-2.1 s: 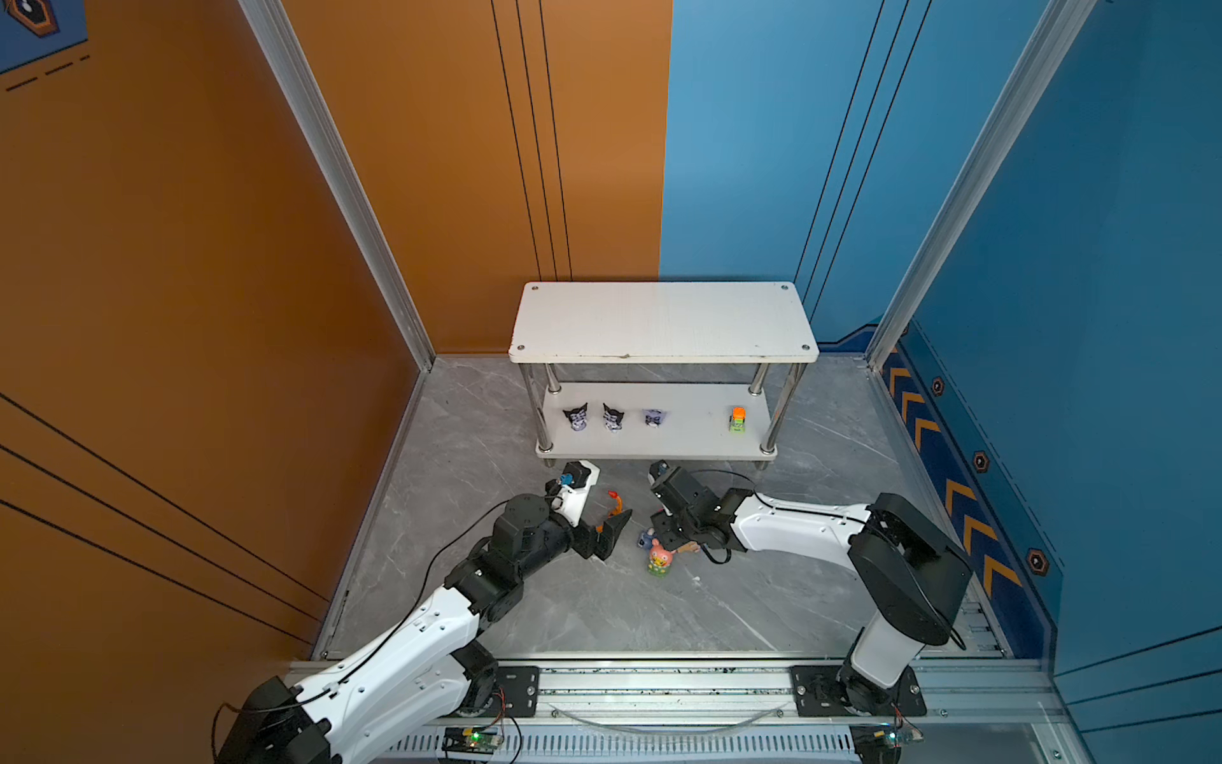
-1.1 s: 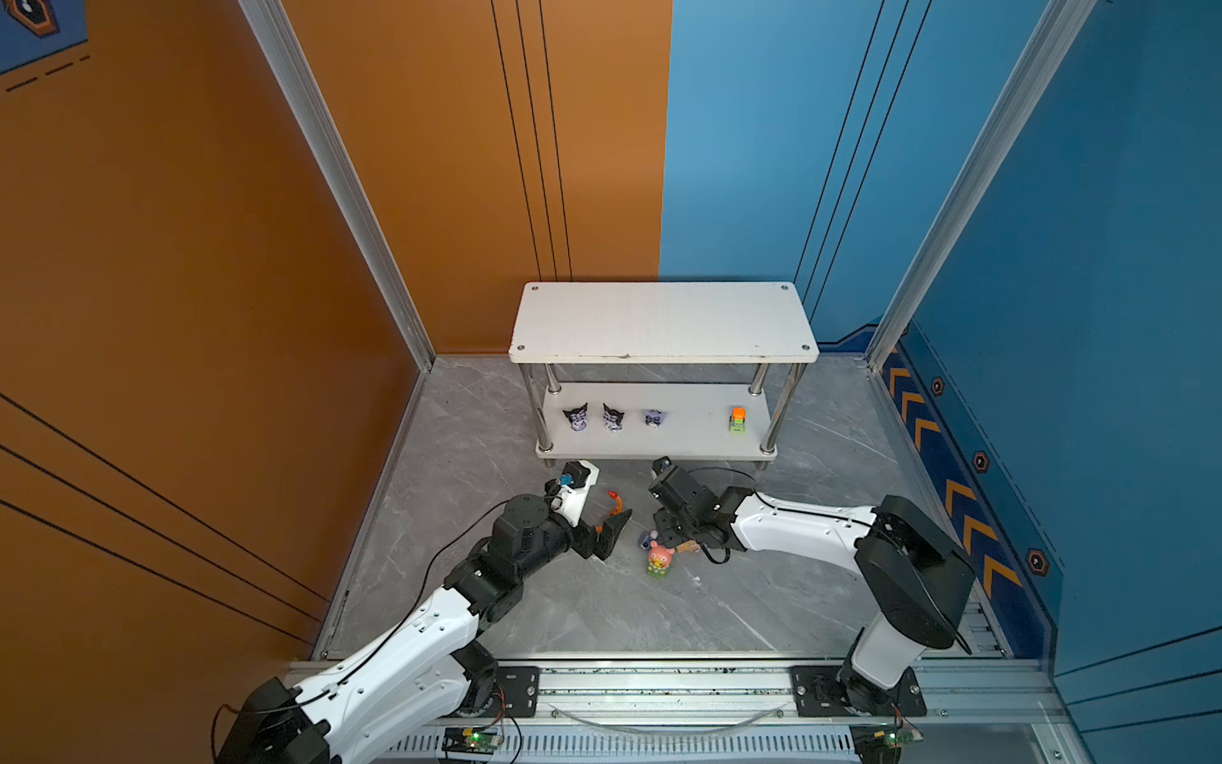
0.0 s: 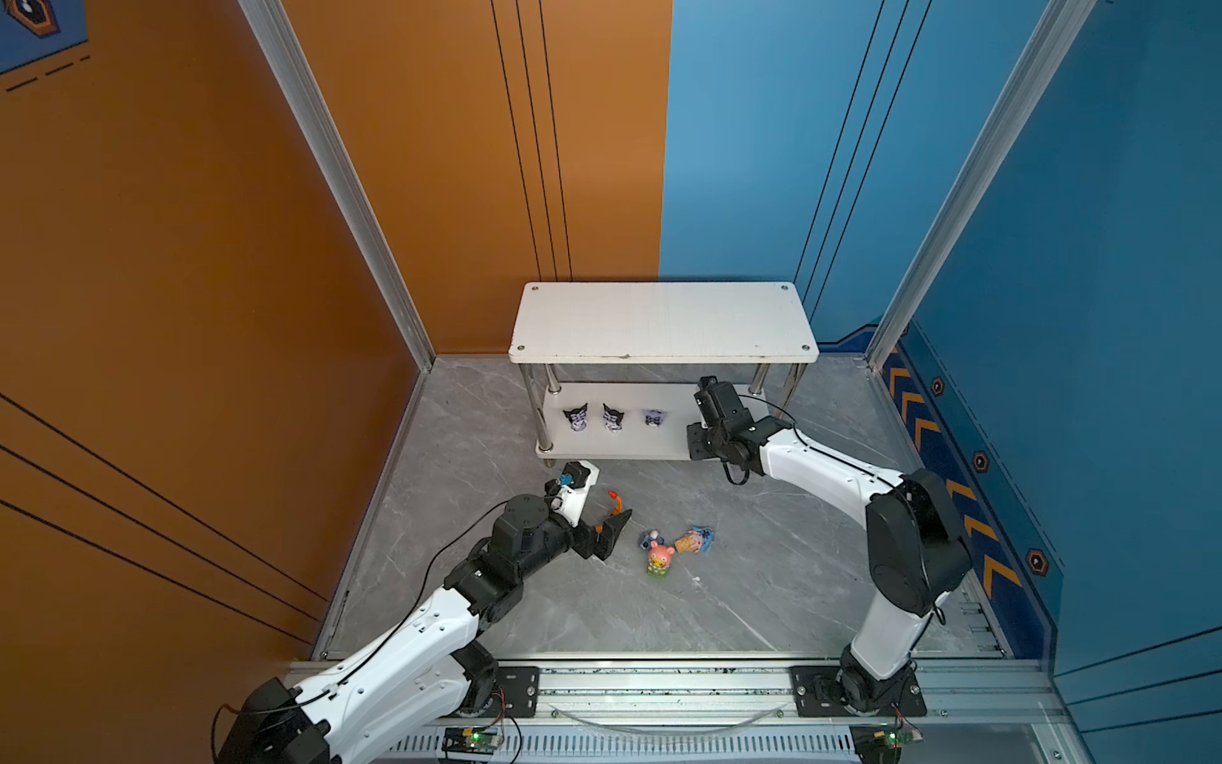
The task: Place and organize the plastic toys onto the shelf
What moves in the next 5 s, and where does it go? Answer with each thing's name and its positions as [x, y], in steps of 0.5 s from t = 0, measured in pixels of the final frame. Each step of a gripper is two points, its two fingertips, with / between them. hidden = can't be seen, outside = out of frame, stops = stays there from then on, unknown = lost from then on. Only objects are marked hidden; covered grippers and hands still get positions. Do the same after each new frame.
robot's left gripper: [590, 482]/[629, 512] [589, 482]/[629, 511] [589, 482]/[629, 511] [589, 483]/[628, 512] [588, 483]/[628, 511] [588, 483]/[628, 511] [578, 481]/[620, 506] [530, 504]/[577, 508] [519, 515]/[565, 513] stops
robot's right gripper: [695, 437]/[706, 436] [691, 433]/[702, 432] [687, 419]/[697, 419] [690, 418]/[701, 417] [689, 421]/[705, 419] [689, 425]/[712, 423] [675, 458]/[700, 451] [628, 509]/[649, 494] [605, 515]/[625, 503] [615, 510]/[629, 504] [615, 506]/[620, 504]

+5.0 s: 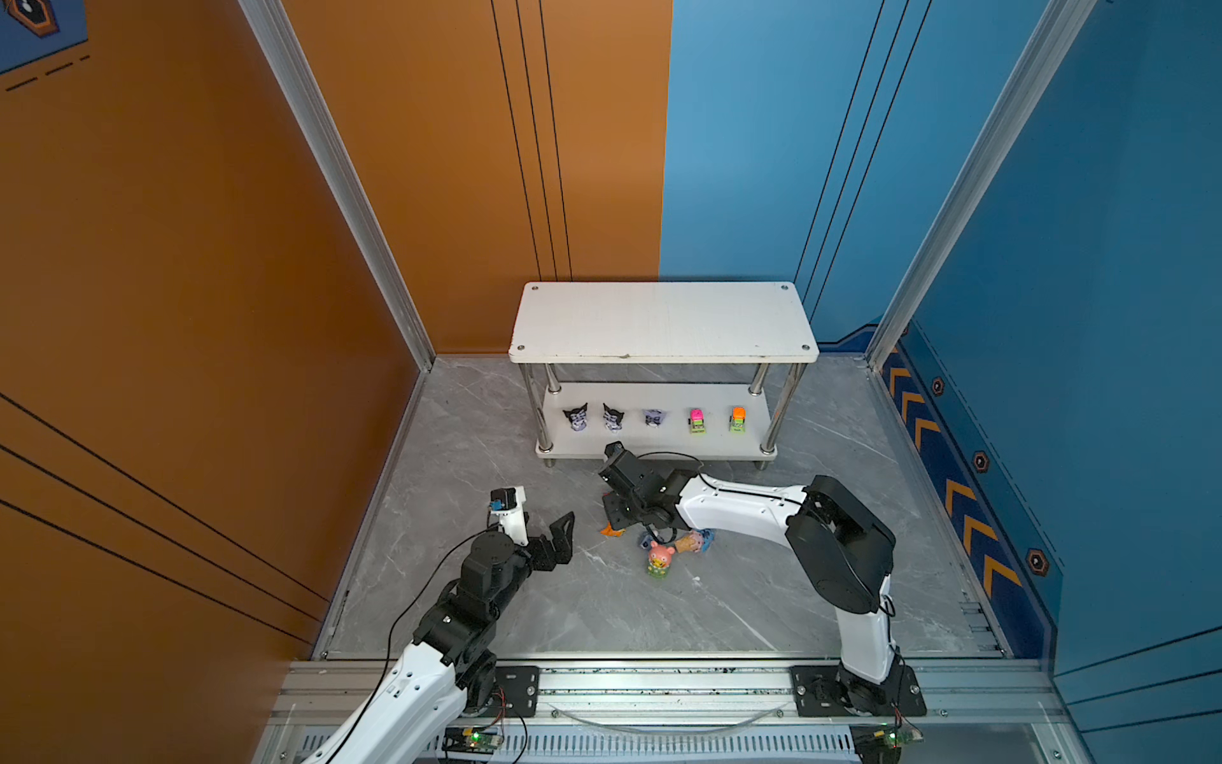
orange dragon figure: [617, 523] [630, 516] [619, 470] [609, 458] [606, 458] [602, 461] [600, 462] [598, 461] [584, 445] [569, 398] [586, 332]
robot's left gripper: [528, 516]/[572, 516] [539, 512]/[580, 514] [557, 491]/[595, 502] [578, 483]/[615, 500] [583, 461]/[620, 480] [589, 457]/[615, 469] [591, 455]/[613, 465] [592, 456]/[608, 464] [574, 449]/[593, 455] [558, 399]/[581, 405] [573, 323]/[598, 331]
robot's right gripper: [615, 506]/[620, 504] [634, 501]/[639, 501] [627, 460]/[630, 462] [617, 447]/[619, 450] [615, 446]/[617, 449] [612, 451]/[613, 453] [612, 452]/[613, 454] [610, 450]/[612, 455] [622, 450]/[629, 457] [648, 473]/[663, 474] [649, 479]/[665, 479]

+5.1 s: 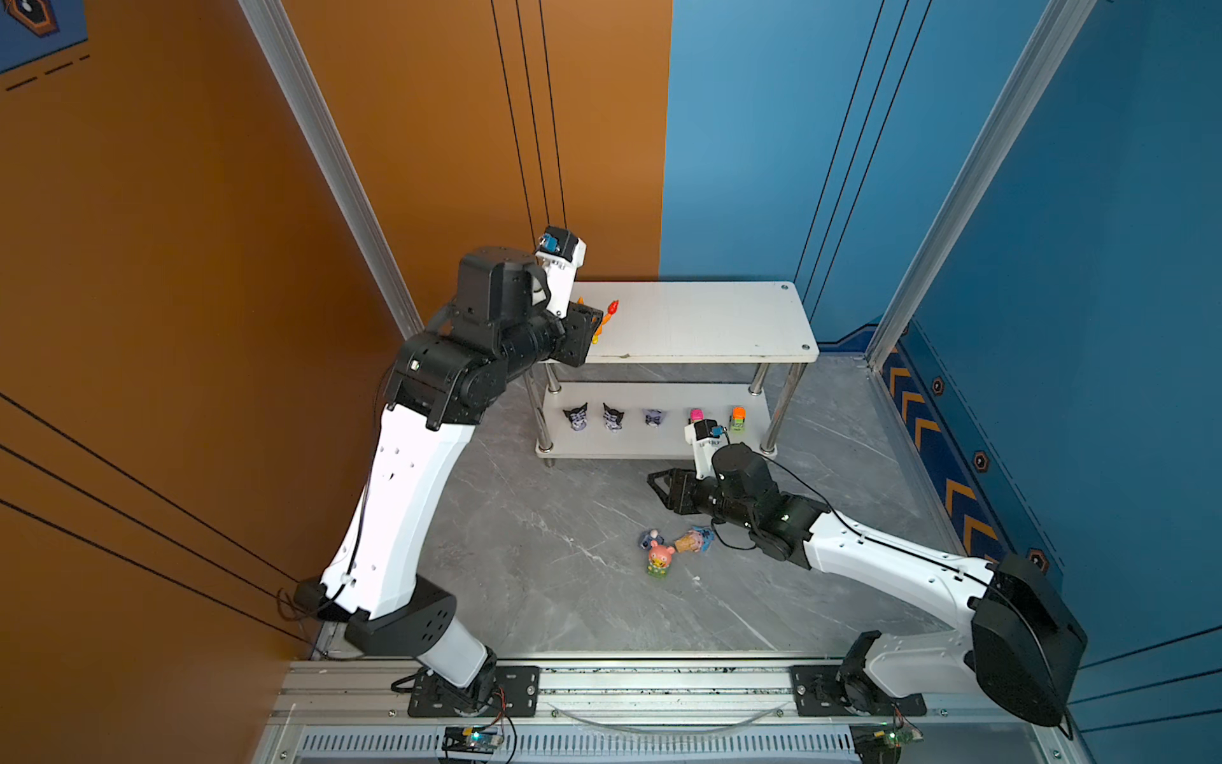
orange dragon figure: [590, 319] [554, 311] [554, 309] [555, 310] [555, 311] [554, 309] hidden hidden [546, 306] stops
robot's left gripper: [575, 309]/[599, 317] [543, 304]/[566, 309] [541, 301]/[564, 306] [545, 306]/[567, 312] [544, 303]/[567, 309] [546, 302]/[577, 310] [539, 290]/[590, 304] [542, 277]/[594, 291] [510, 247]/[572, 264] [494, 368]/[558, 388] [584, 512]/[632, 543]
robot's right gripper: [649, 479]/[665, 479] [646, 485]/[662, 485] [642, 493]/[657, 493] [639, 494]/[654, 494] [639, 495]/[654, 496] [638, 495]/[653, 495] [638, 495]/[653, 495] [638, 495]/[653, 495] [639, 496]/[654, 496] [661, 484]/[679, 481] [695, 478]/[715, 478]

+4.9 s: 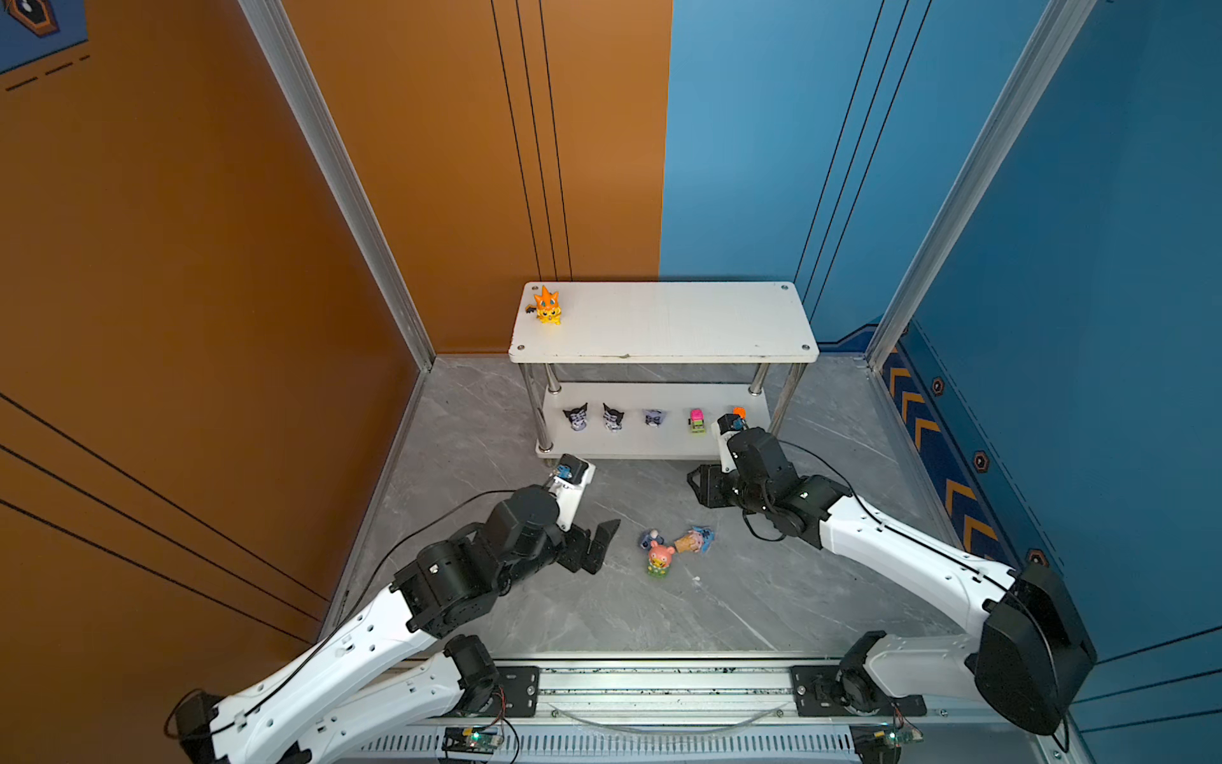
robot's left gripper: [568, 493]/[617, 522] [617, 549]/[667, 574] [584, 528]/[635, 540] [529, 537]/[580, 538] [533, 533]/[582, 535] [536, 529]/[584, 531] [536, 530]/[584, 531] [536, 530]/[583, 531] [537, 531]/[585, 533] [539, 532]/[587, 534] [547, 530]/[593, 534]
robot's right gripper: [688, 478]/[708, 477] [712, 479]/[733, 480] [684, 514]/[707, 514] [644, 553]/[676, 553] [645, 556]/[675, 557] [648, 551]/[674, 553] [650, 550]/[671, 551] [650, 542]/[671, 539] [647, 481]/[668, 472] [614, 394]/[636, 381] [637, 374]/[659, 363]

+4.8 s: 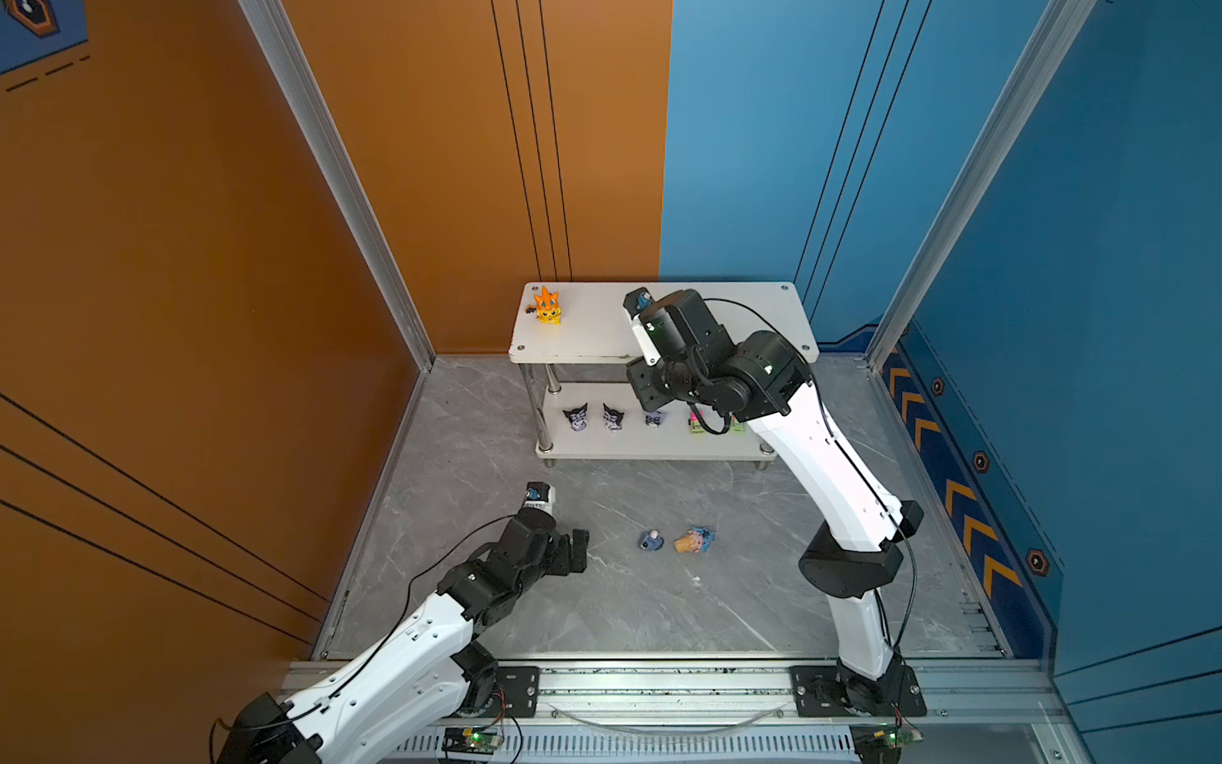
pink figure with green base: hidden [657, 447] hidden hidden hidden hidden [590, 557] [576, 548] stops
robot's left gripper: [540, 532]/[587, 534] [557, 511]/[602, 522] [523, 511]/[570, 512] [487, 514]/[535, 503] [488, 513]/[536, 502] [489, 513]/[537, 502] [490, 512]/[538, 502] [490, 512]/[538, 502] [482, 516]/[530, 502] [471, 519]/[518, 501] [466, 521]/[513, 501]
robot's right gripper: [630, 377]/[652, 366] [643, 439]/[663, 424] [621, 535]/[636, 520] [587, 558]/[600, 541] [585, 567]/[598, 549] [587, 572]/[601, 552] [591, 573]/[608, 552] [587, 573]/[606, 553] [582, 563]/[598, 536] [585, 567]/[593, 540] [576, 561]/[584, 534]

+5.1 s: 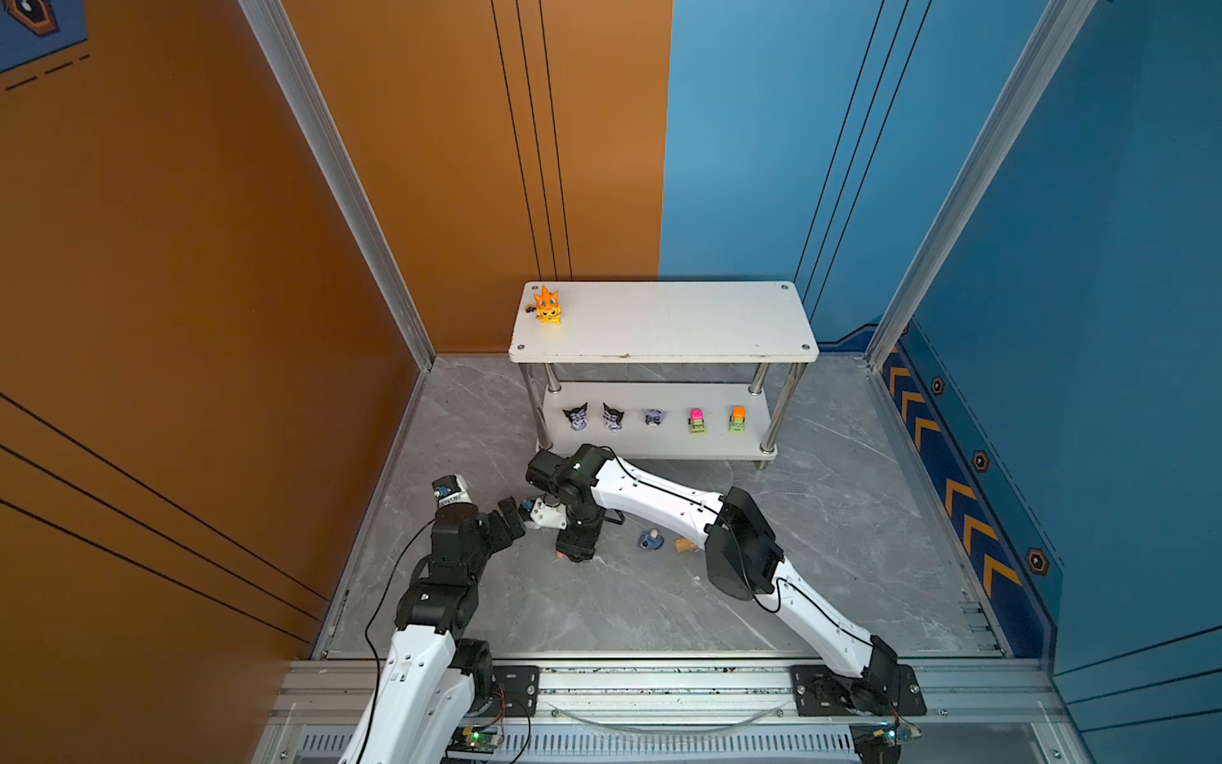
pink figure with green base: [575, 548] [579, 547] [587, 544] [586, 478] [581, 382] [585, 325] [599, 313] [614, 302] stops
robot's right gripper: [576, 561]/[584, 535] [573, 557]/[578, 538] [574, 557]/[580, 538] [573, 453]/[587, 432] [569, 345]/[589, 328] [587, 308]/[608, 297] [608, 296]/[628, 288] [606, 299]/[625, 291] [608, 307]/[627, 298] stops

